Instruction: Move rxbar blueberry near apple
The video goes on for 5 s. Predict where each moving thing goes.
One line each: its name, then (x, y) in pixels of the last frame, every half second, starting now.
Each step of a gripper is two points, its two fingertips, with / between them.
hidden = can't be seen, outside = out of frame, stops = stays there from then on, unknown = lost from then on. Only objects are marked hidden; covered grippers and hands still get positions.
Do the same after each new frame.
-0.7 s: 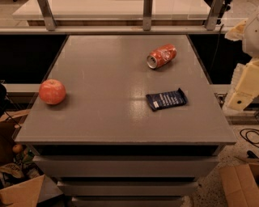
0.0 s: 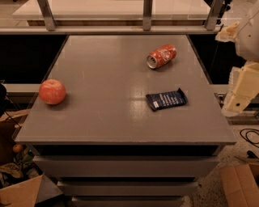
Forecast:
dark blue rxbar blueberry bar: (167, 100) (167, 100) (167, 100) (167, 100) (167, 100) (167, 100) (167, 100) (167, 100) (168, 102) (167, 102) (165, 92)
robot gripper: (216, 38)/(227, 114) (195, 50)/(217, 119) (173, 63)/(207, 124) (159, 72)/(199, 128) (159, 76)/(194, 127) (159, 80)/(191, 126) (160, 83)/(189, 124) (162, 88)/(185, 120) (166, 93)/(181, 114) (167, 93)/(177, 108) (165, 83)/(174, 97)

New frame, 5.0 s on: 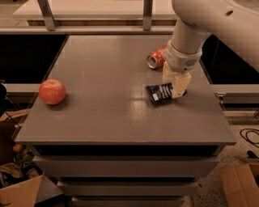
dark blue rxbar blueberry bar: (165, 92) (166, 86) (155, 83) (137, 81) (120, 79) (105, 82) (93, 83) (84, 86) (75, 88) (72, 90) (72, 94)
robot gripper: (165, 83)/(174, 97) (166, 77)/(175, 91) (154, 73)/(165, 88) (136, 71)/(149, 85) (118, 70)/(133, 82) (102, 73)/(119, 84) (89, 73)/(107, 84) (80, 76)/(99, 87) (71, 78)/(90, 89) (66, 79)/(87, 90) (63, 79)/(84, 90)

